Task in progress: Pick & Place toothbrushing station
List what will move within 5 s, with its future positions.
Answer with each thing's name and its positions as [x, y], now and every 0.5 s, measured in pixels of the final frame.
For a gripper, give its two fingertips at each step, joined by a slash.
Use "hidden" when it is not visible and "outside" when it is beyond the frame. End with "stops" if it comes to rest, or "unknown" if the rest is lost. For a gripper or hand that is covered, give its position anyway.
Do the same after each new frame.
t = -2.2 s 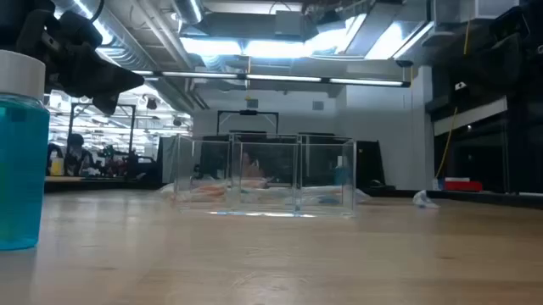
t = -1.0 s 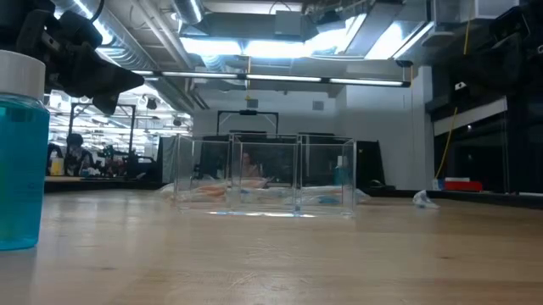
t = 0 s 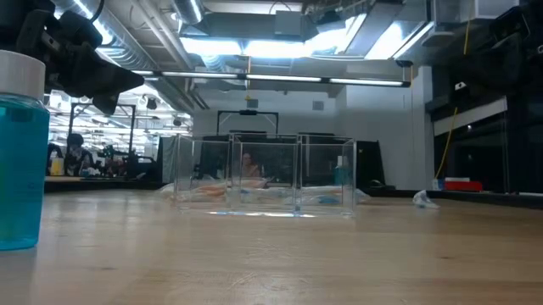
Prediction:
robot's left gripper: [143, 84]/[143, 84] [144, 84]/[143, 84] [144, 83]/[143, 82] [153, 60]/[153, 59] outside outside [156, 63]/[156, 62] [181, 97]/[182, 96] outside outside outside
robot's right gripper: [447, 62]/[446, 63] [428, 56]/[428, 58] [419, 90]/[419, 92] [429, 98]/[428, 99] outside outside outside outside outside outside outside

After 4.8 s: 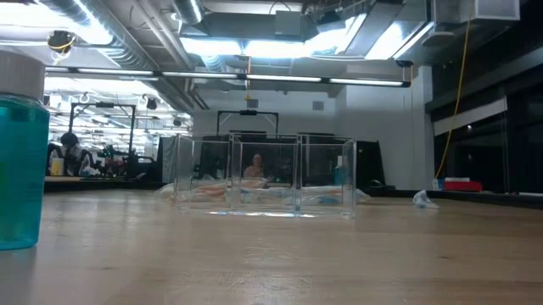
blue mouthwash bottle with white cap: [19, 151] [19, 151] [19, 151] [19, 151] [19, 151] [19, 151] [19, 151] [19, 151] [19, 151] [20, 152] [121, 86]
robot's left gripper: outside outside outside outside [183, 3]/outside [44, 47]/outside [36, 35]/outside [49, 103]/outside [68, 102]/outside [54, 102]/[13, 101] [130, 40]/[117, 36]

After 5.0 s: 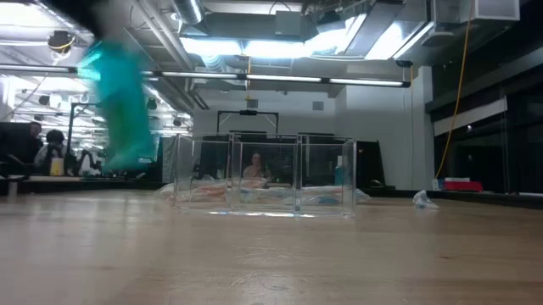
blue mouthwash bottle with white cap: [121, 86] [240, 15] [244, 69] [249, 123] [251, 148] [252, 154] [252, 159] [256, 161] [261, 158] stops
clear three-compartment organizer: [266, 175] [266, 175] [260, 175] [255, 175] [252, 175] stops
robot's left gripper: [130, 40]/[117, 36] outside [257, 61]/[259, 55] [246, 118]/[247, 116] [254, 124]/[255, 121] [259, 147]/[259, 146] [250, 140]/[251, 139] [254, 138]/[254, 136] [257, 136]/[257, 135] stops

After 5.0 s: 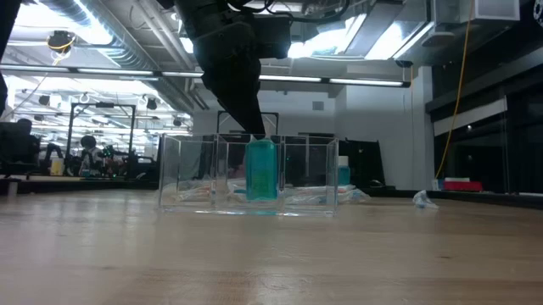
robot's left gripper: [260, 139]/[260, 138] [261, 138]/[261, 139] [268, 130]/[268, 131] [289, 117]/[293, 117] [303, 94]/[313, 90] [299, 96]/[304, 94] [298, 60]/[296, 54] outside outside outside outside
robot's right gripper: outside outside outside outside outside outside [432, 26]/[432, 26] [370, 50]/[370, 50] [340, 99]/[340, 99] [340, 146]/[341, 145] [329, 142]/[339, 143]

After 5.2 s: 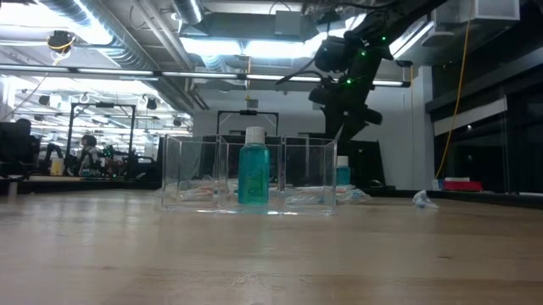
blue mouthwash bottle with white cap: [342, 175] [342, 175] [342, 175] [342, 175] [342, 175] [342, 175] [342, 175] [342, 175] [343, 175] [341, 165] [337, 131]
robot's right gripper: [327, 142]/[339, 145] [335, 146]/[350, 149] [337, 151]/[352, 154] [334, 159]/[348, 161] [334, 159]/[349, 161] [336, 159]/[345, 160] [336, 160]/[344, 161] [337, 160]/[344, 161] [338, 160]/[344, 160] [333, 147]/[339, 147] [336, 119]/[341, 119]

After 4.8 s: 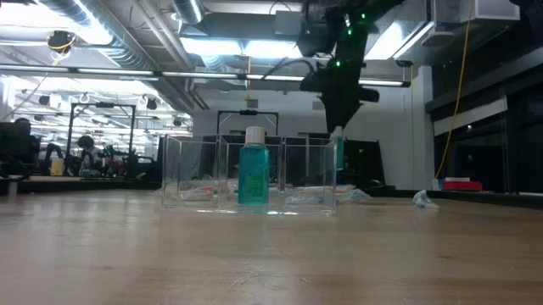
blue mouthwash bottle with white cap: [337, 149] [337, 105] hidden hidden hidden hidden [255, 25] [259, 62] [272, 82] [279, 94] [267, 77]
robot's left gripper: outside outside outside outside outside outside [133, 63]/[113, 42] [104, 119]/[78, 110] [106, 32]/[67, 1] [114, 37]/[86, 10] [126, 94]/[110, 89]
robot's right gripper: [332, 130]/[338, 130] [334, 80]/[339, 83] outside/[320, 8] outside outside outside outside outside/[283, 16] [283, 40]/[292, 53] [281, 55]/[294, 69] [266, 48]/[281, 61]

